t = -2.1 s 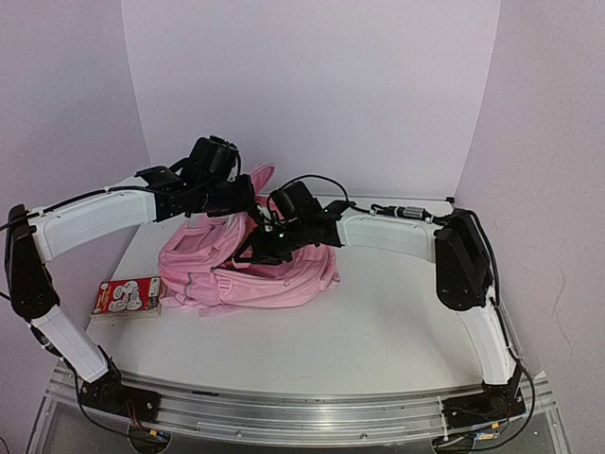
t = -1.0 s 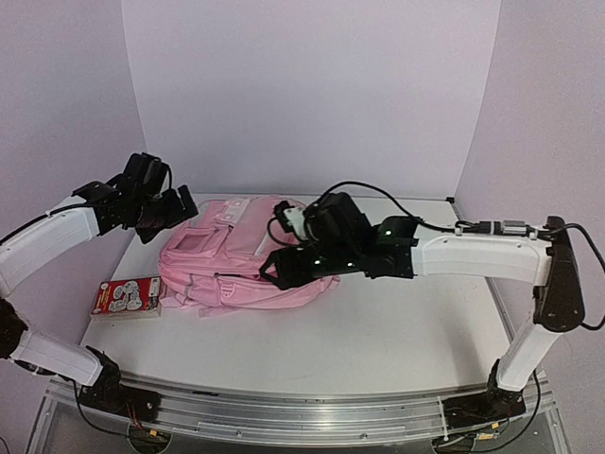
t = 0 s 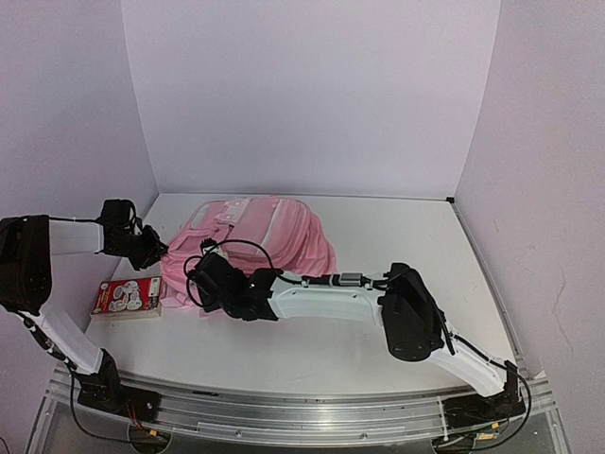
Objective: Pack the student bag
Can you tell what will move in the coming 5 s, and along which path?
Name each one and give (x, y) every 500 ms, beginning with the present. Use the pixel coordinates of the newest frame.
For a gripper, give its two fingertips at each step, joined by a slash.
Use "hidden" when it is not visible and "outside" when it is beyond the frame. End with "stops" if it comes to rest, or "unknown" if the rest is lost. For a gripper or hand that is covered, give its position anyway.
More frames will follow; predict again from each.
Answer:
pink backpack: (248, 253) (249, 252) (250, 251) (256, 247) (262, 244) (267, 255) (270, 261) (270, 259) (268, 261) (273, 256) (293, 247)
robot's left gripper: (166, 253)/(169, 250) (167, 252)/(169, 251) (170, 253)/(172, 251) (177, 248)/(178, 247) (157, 249)/(177, 230) (194, 261)/(219, 233) (231, 290)/(248, 271) (240, 278)/(242, 276) (232, 272)/(234, 271) (236, 266)/(237, 264) (244, 260)/(246, 259)
robot's right gripper: (206, 285)/(226, 279) (227, 280)/(228, 280) (255, 282)/(256, 281) (301, 264)/(301, 264) (319, 265)/(319, 264) (293, 299)/(294, 299) (271, 308)/(271, 308) (271, 308)/(271, 308) (301, 290)/(301, 290) (322, 263)/(322, 263) (338, 267)/(339, 266)

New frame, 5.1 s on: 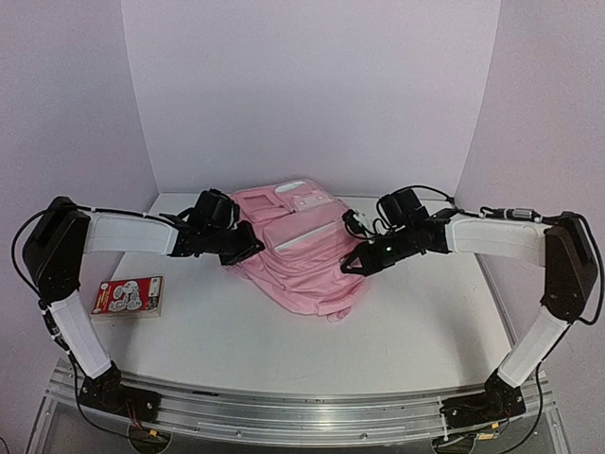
pink backpack: (299, 245) (318, 257) (320, 257) (318, 256) (316, 255) (315, 255) (320, 258) (321, 255) (323, 255) (322, 253) (313, 254)
robot's left gripper: (257, 247)/(258, 246) (197, 251)/(222, 233) (246, 303)/(264, 288) (266, 290)/(267, 290) (259, 285)/(260, 284) (261, 279)/(262, 279) (261, 281)/(262, 281) (263, 275)/(264, 274) (261, 276)/(262, 275) (260, 275)/(260, 275) (232, 273)/(232, 272)
robot's right gripper: (346, 269)/(346, 269) (312, 302)/(313, 302) (301, 300)/(301, 300) (306, 302)/(306, 302) (351, 291)/(351, 291) (358, 277)/(358, 277) (372, 284)/(372, 284) (376, 269)/(377, 269) (385, 261)/(385, 261) (386, 257)/(386, 257) (410, 258)/(417, 273)

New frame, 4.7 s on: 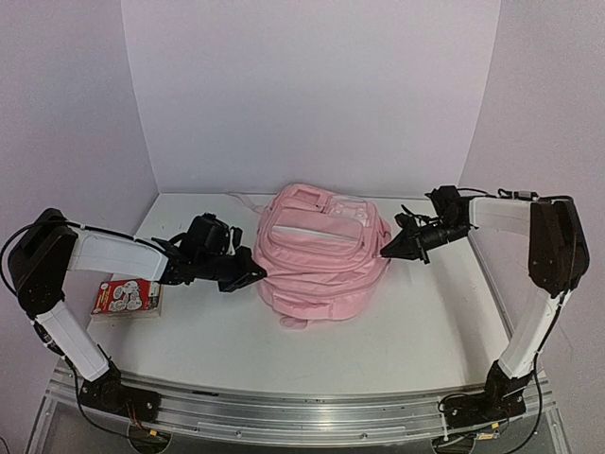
pink backpack: (321, 253) (309, 255) (297, 257) (288, 259) (286, 260) (287, 260) (283, 262) stops
robot's left gripper: (260, 275)/(261, 274) (222, 273)/(223, 273) (218, 272)/(219, 271) (217, 274)/(218, 274) (215, 275)/(216, 275) (213, 276)/(214, 275) (212, 281)/(213, 281) (212, 281)/(213, 281) (214, 280)/(214, 280) (210, 282)/(218, 279) (137, 233)/(172, 212)
robot's right gripper: (385, 253)/(386, 253) (414, 246)/(424, 259) (319, 301)/(337, 285) (310, 290)/(313, 288) (329, 280)/(330, 280) (374, 263)/(374, 263) (340, 272)/(348, 265) (334, 266)/(335, 265) (346, 253)/(347, 252) (347, 252)/(360, 244) (430, 230)/(465, 231)

